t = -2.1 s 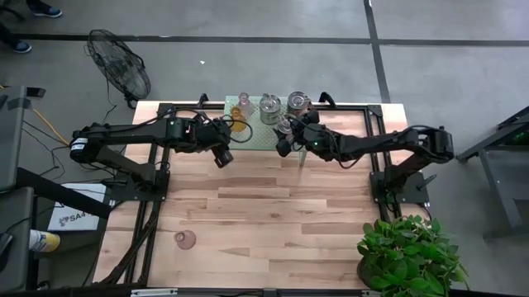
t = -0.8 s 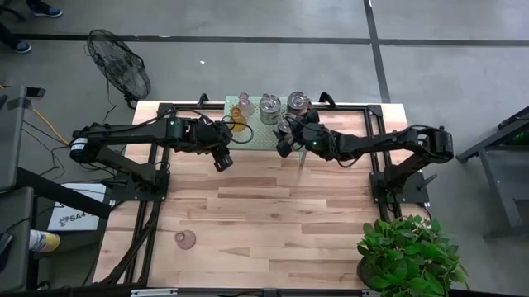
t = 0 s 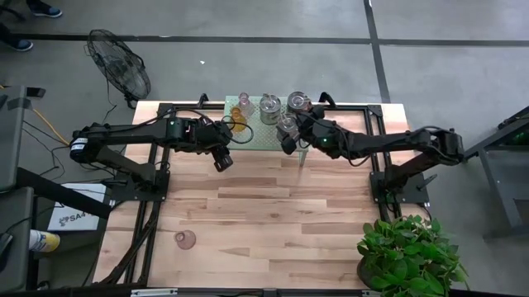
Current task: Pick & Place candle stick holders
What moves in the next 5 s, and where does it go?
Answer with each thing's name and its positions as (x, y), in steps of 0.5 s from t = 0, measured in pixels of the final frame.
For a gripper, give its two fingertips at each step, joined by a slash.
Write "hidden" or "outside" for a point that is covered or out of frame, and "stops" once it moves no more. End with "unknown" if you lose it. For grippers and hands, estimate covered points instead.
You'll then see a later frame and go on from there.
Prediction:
robot's left gripper: (224, 138)/(229, 148) (224, 138)/(229, 148) (225, 137)/(231, 148) (224, 146)/(229, 156) (210, 168)/(216, 176) (192, 197)/(202, 201) (175, 223)/(187, 225) (170, 234)/(182, 235) stops
robot's right gripper: (276, 125)/(291, 109) (279, 121)/(294, 106) (293, 114)/(309, 98) (306, 125)/(319, 107) (308, 127)/(320, 109) (308, 134)/(319, 114) (307, 139)/(315, 118) stops

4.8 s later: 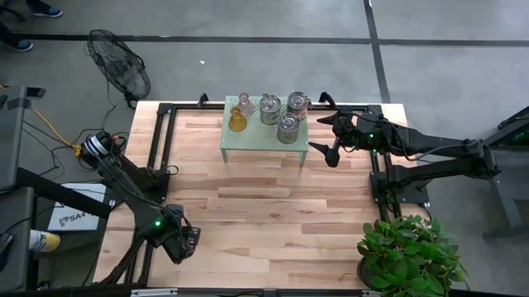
pink glass candlestick holder: hidden hidden hidden hidden hidden (246, 176) (249, 148) (252, 134) stops
robot's left gripper: (170, 236)/(182, 238) (176, 238)/(179, 238) (185, 238)/(187, 239) (200, 226)/(201, 226) (221, 205)/(222, 205) (242, 176)/(243, 176) (240, 146)/(241, 147) (243, 131)/(244, 131) (245, 126)/(246, 126) (251, 132)/(252, 132) (247, 129)/(248, 129)

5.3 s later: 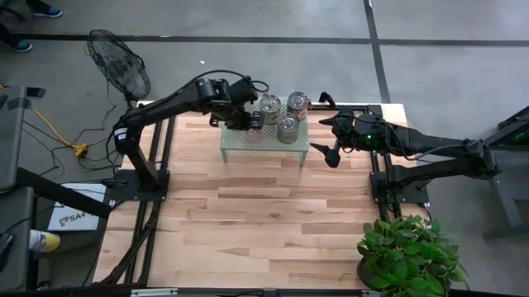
robot's left gripper: (247, 127)/(248, 127) (248, 130)/(249, 130) (247, 126)/(248, 126) (247, 127)/(249, 127) (248, 123)/(254, 124) (248, 120)/(254, 121) (249, 116)/(254, 117) (254, 109)/(259, 111) (249, 93)/(253, 97) (225, 95)/(229, 101) (208, 119)/(210, 124)
robot's right gripper: (309, 143)/(317, 123) (309, 143)/(317, 123) (309, 145)/(317, 124) (310, 145)/(317, 124) (310, 145)/(317, 124) (310, 146)/(317, 125) (310, 145)/(318, 124) (310, 145)/(318, 124) (318, 140)/(326, 120) (331, 136)/(339, 118) (337, 139)/(343, 123)

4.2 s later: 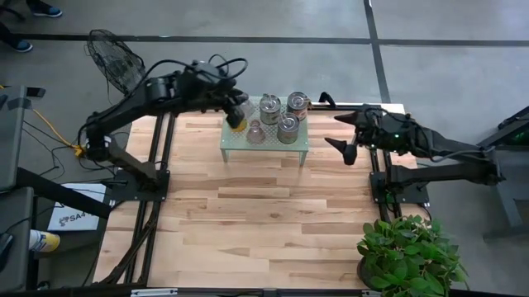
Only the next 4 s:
robot's left gripper: (242, 91)/(246, 96) (217, 105)/(220, 110) (200, 127)/(202, 132) (191, 137)/(192, 141) (205, 146)/(206, 149) (208, 150)/(209, 153) (210, 158)/(210, 162) stops
robot's right gripper: (323, 139)/(331, 119) (338, 147)/(342, 129) (327, 143)/(330, 127) (340, 151)/(337, 135) (339, 153)/(338, 139) (331, 159)/(333, 146) stops

